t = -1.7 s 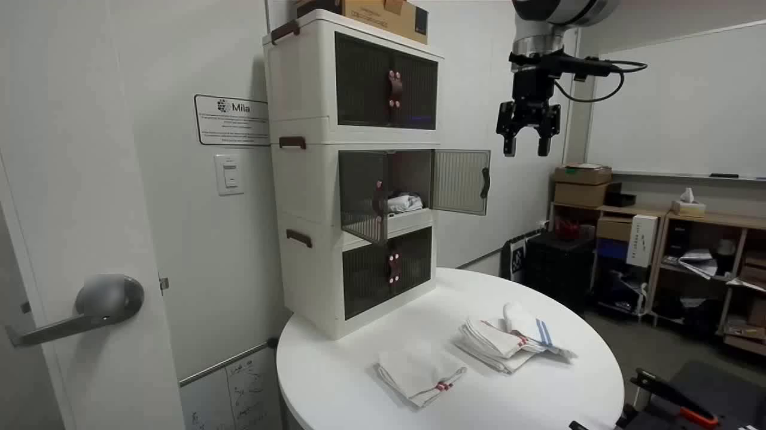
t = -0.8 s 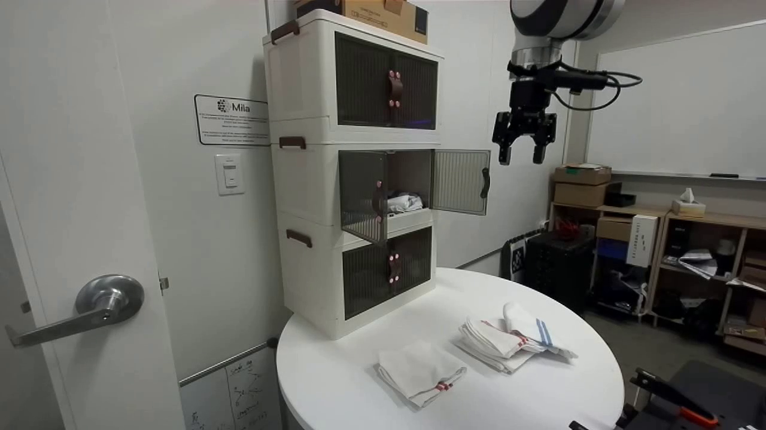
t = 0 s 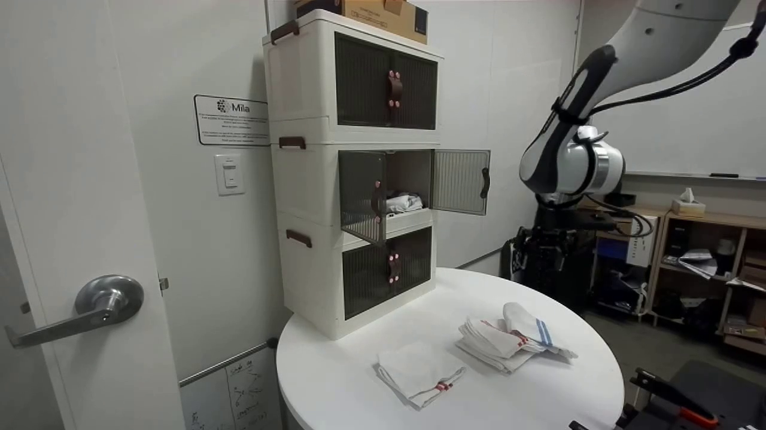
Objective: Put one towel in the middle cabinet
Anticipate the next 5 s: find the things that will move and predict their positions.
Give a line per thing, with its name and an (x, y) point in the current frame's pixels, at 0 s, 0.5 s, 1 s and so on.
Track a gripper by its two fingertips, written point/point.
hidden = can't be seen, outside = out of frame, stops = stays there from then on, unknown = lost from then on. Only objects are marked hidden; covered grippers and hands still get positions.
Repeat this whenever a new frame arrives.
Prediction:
white towel with blue stripes: (535, 331) (535, 331) (535, 331) (535, 331) (535, 331) (538, 332) (529, 329) (512, 315) (499, 302) (485, 294) (471, 284)
gripper: (555, 267)/(523, 266) (543, 300)/(511, 297) (546, 317)/(514, 316) (554, 324)/(523, 323) (556, 331)/(527, 328) (546, 334)/(534, 332) (536, 332)/(533, 332) (511, 306)/(509, 305) (495, 282)/(493, 282) (480, 272)/(478, 271) (469, 256)/(468, 256)

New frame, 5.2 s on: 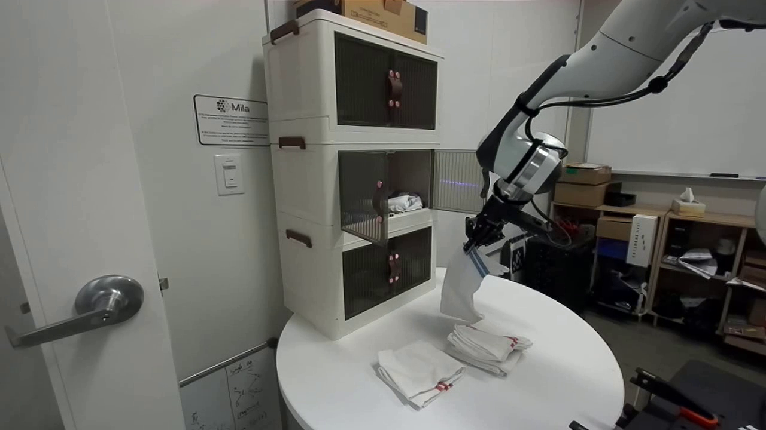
white towel with blue stripes: (466, 281) (455, 263) (439, 233) (430, 201) (427, 183) (421, 177) (413, 188) (408, 194) (407, 192) (405, 193) (400, 199)
gripper: (468, 254)/(466, 254) (464, 239)/(462, 238) (449, 207)/(447, 207) (437, 169)/(435, 168) (436, 157)/(435, 156) (435, 142)/(434, 140) (416, 166)/(415, 164) (403, 176)/(402, 174) (394, 170)/(393, 168) (390, 172)/(389, 170) (384, 195)/(383, 194)

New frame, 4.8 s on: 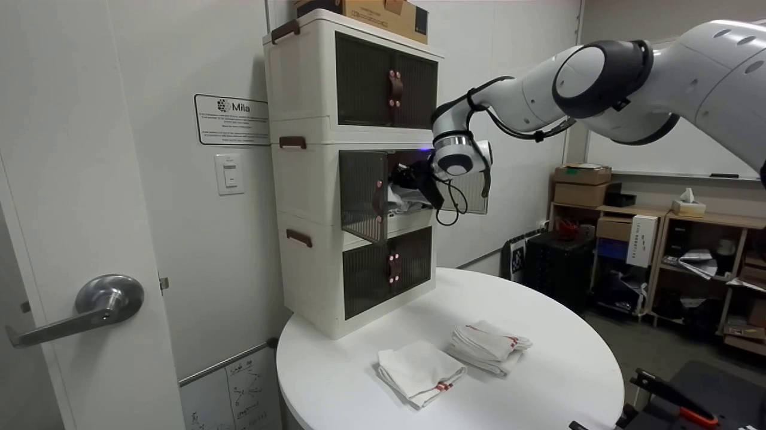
translucent cabinet door with brown handle: (363, 197) (366, 196) (374, 195) (382, 195) (387, 194) stops
gripper: (386, 184)/(385, 183) (385, 202)/(380, 198) (393, 199)/(379, 189) (411, 196)/(395, 188) (430, 199)/(415, 195) (449, 201)/(435, 198) (443, 204)/(426, 201) (438, 213)/(416, 206) (437, 209)/(421, 203) (420, 203)/(417, 201) (410, 194)/(408, 194)

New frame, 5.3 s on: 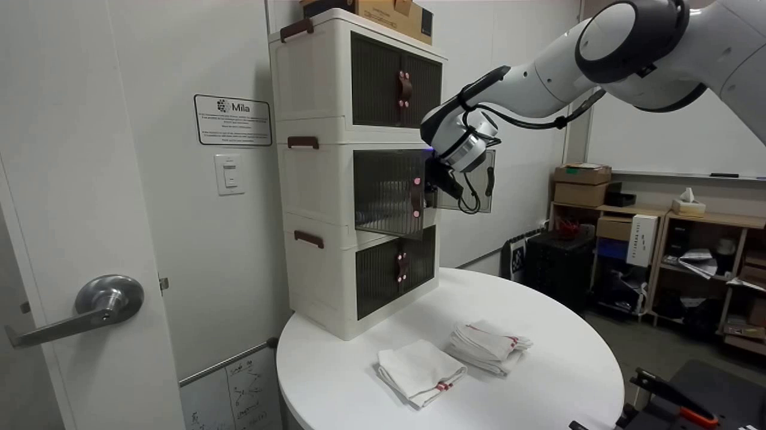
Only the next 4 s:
gripper: (406, 195)/(405, 195) (404, 205)/(403, 204) (406, 206)/(396, 200) (415, 204)/(396, 192) (445, 198)/(425, 187) (472, 202)/(452, 196) (486, 207)/(468, 204) (513, 208)/(496, 211) (530, 196)/(513, 200)

